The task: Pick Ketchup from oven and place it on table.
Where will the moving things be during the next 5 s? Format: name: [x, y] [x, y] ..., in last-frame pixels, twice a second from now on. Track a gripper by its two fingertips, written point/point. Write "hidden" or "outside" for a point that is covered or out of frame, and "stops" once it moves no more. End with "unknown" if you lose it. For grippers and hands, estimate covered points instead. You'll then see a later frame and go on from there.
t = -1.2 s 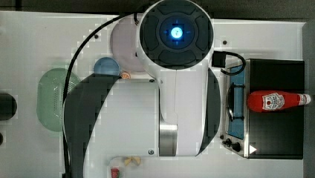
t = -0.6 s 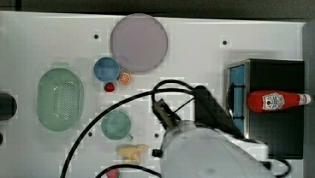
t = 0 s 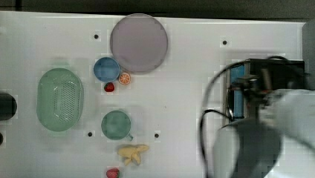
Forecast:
red ketchup bottle: [277, 101] [277, 101] [277, 101] hidden hidden hidden hidden [211, 62] [177, 77] [167, 87] [174, 93]
gripper: [246, 121]/[236, 89] [281, 124]/[279, 95] [285, 109]/[286, 82] [269, 113]/[269, 89] [272, 110]/[274, 92] [274, 110]/[273, 91] [270, 89]/[265, 65] [171, 69]/[154, 47] [148, 94]/[134, 80] [161, 109]/[151, 96] [164, 108]/[156, 97]

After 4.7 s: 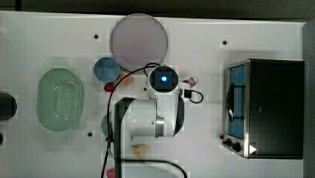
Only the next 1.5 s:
red ketchup bottle: [173, 90] [175, 96] [179, 109] hidden
gripper: [165, 106]/[155, 94] [168, 110]/[158, 98] [167, 108]/[155, 92] [172, 87]/[157, 65]

